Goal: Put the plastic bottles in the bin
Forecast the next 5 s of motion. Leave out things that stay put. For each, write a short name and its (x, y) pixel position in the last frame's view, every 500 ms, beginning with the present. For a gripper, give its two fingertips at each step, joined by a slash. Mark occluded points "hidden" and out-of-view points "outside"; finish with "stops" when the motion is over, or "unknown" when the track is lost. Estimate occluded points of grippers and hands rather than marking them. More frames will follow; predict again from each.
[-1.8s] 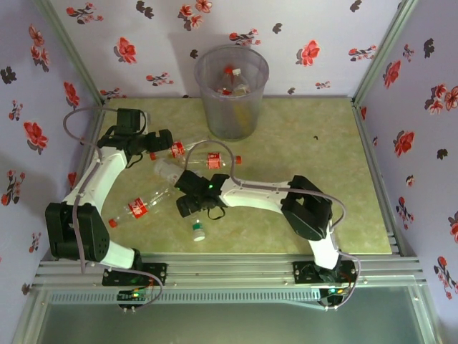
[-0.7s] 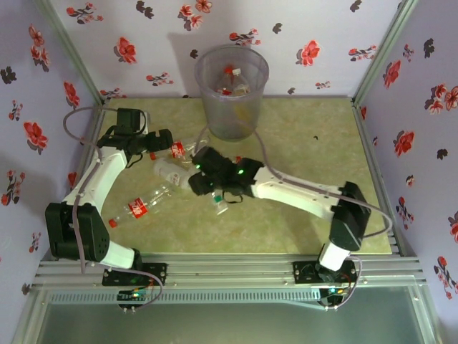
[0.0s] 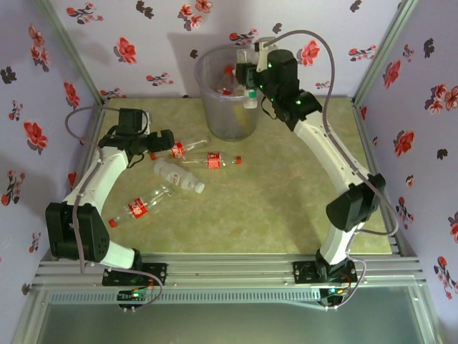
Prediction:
clear bottle with green label: (247, 77) (245, 63) (241, 72) (242, 79) (242, 84) (241, 86) stops
robot's left gripper: (145, 145)/(169, 140) (146, 145)/(170, 140) (146, 145)/(170, 140) (146, 145)/(170, 140) (146, 145)/(170, 140) (146, 145)/(170, 140) (146, 145)/(170, 140) (143, 146)/(168, 140) (132, 195)/(159, 187) (135, 195)/(161, 190) (140, 198)/(166, 195)
robot's right gripper: (241, 65)/(256, 64) (240, 47)/(253, 49) (237, 64)/(250, 65) (241, 62)/(256, 60) (241, 58)/(257, 55) (240, 60)/(260, 56) (236, 59)/(258, 54) (263, 51)/(289, 52) (276, 108)/(300, 108) (282, 127)/(302, 132) (286, 126)/(305, 132)

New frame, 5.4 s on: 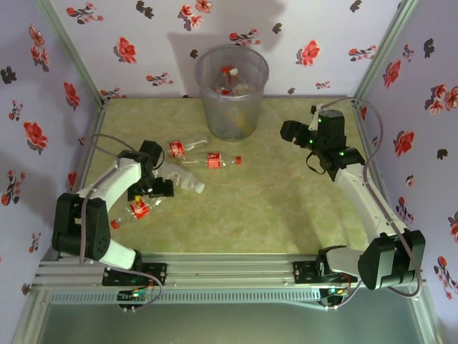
clear bottle with red label: (143, 206) (165, 219) (161, 217) (161, 177) (167, 116) (188, 67) (197, 38) (207, 44) (216, 65) (219, 78) (221, 87)
robot's left gripper: (141, 199)/(167, 196) (149, 206)/(172, 205) (156, 204)/(168, 203) (154, 159)/(166, 156) (157, 83)/(168, 80) (177, 47)/(186, 44) (179, 17)/(186, 12) (204, 33)/(215, 33) (210, 50)/(220, 52) (210, 60)/(225, 64) (209, 60)/(229, 64)
robot's right gripper: (286, 126)/(306, 132) (287, 126)/(306, 132) (287, 126)/(306, 132) (287, 125)/(306, 131) (284, 132)/(301, 141) (284, 142)/(301, 150) (285, 147)/(302, 155) (285, 148)/(303, 156) stops

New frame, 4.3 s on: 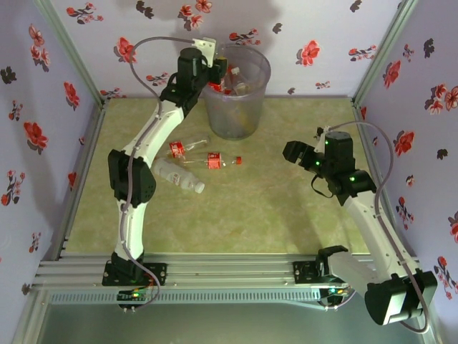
clear bottle with red label: (218, 75) (220, 83) (222, 91) (224, 97) stops
frosted white bottle: (178, 176) (178, 176) (178, 176) (178, 176) (178, 176) (178, 176) (179, 177) (179, 177) (175, 170) (173, 130) (185, 75)
robot's left gripper: (211, 57)/(222, 60) (209, 61)/(228, 65) (210, 60)/(229, 64) (193, 62)/(216, 68) (148, 138)/(170, 128) (153, 166)/(169, 147) (153, 179)/(168, 159) (157, 184)/(170, 166) (159, 181)/(168, 168) (155, 143)/(163, 130) (160, 63)/(165, 52)
robot's right gripper: (287, 148)/(306, 156) (288, 148)/(306, 155) (288, 148)/(306, 155) (288, 147)/(307, 155) (289, 152)/(308, 160) (288, 157)/(306, 164) (287, 158)/(306, 166) (287, 158)/(306, 166) (287, 158)/(306, 166) (287, 158)/(306, 166) (284, 156)/(303, 164)

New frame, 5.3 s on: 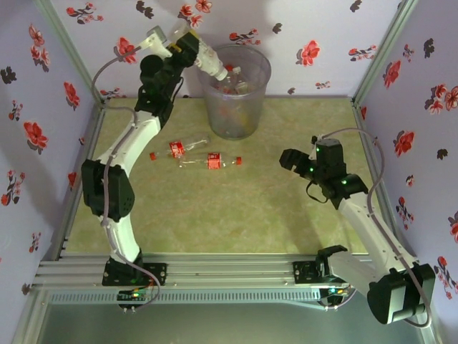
frosted white bottle: (200, 52) (218, 63) (222, 72) (228, 75) (234, 79) stops
robot's left gripper: (183, 38)/(192, 32) (207, 44)/(221, 44) (213, 58)/(228, 59) (205, 66)/(231, 69) (205, 57)/(228, 60) (204, 62)/(226, 64) (152, 96)/(178, 96) (151, 133)/(172, 125) (173, 125)/(194, 130) (176, 141)/(196, 145) (175, 145)/(188, 147)

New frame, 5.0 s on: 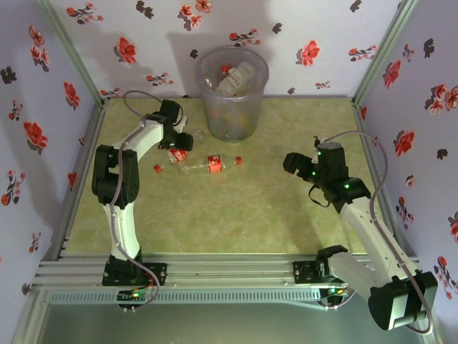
clear bottle with red label: (182, 150) (180, 151) (177, 150) (169, 141) (158, 84) (180, 66) (213, 52) (237, 44) (234, 58) (232, 72) (230, 75)
robot's left gripper: (175, 146)/(188, 147) (173, 147)/(195, 151) (172, 149)/(185, 150) (165, 140)/(177, 141) (150, 82)/(163, 79) (173, 40)/(178, 35) (223, 37)/(230, 35) (234, 46)/(243, 45) (238, 56)/(247, 55) (236, 57)/(252, 57) (235, 57)/(253, 58)

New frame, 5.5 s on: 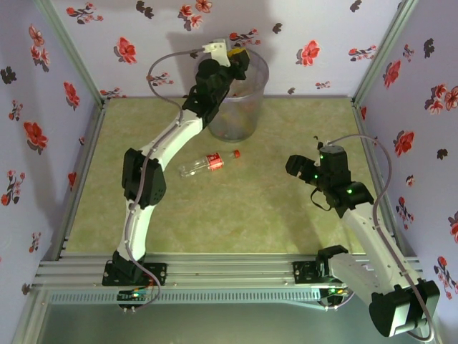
clear bottle with red label: (229, 75) (228, 79) (225, 83) (224, 85) stops
clear bottle with red label: (209, 163) (209, 163) (209, 163) (209, 163) (209, 163) (209, 163) (209, 163) (208, 163) (205, 161) (199, 162) (184, 140)
robot's left gripper: (238, 50)/(244, 50) (239, 63)/(240, 63) (241, 75)/(241, 75) (240, 76)/(242, 76) (230, 70)/(250, 74) (198, 83)/(223, 96) (177, 143)/(200, 154) (185, 156)/(205, 166) (190, 166)/(203, 172) (188, 169)/(198, 173) (175, 150)/(185, 153)

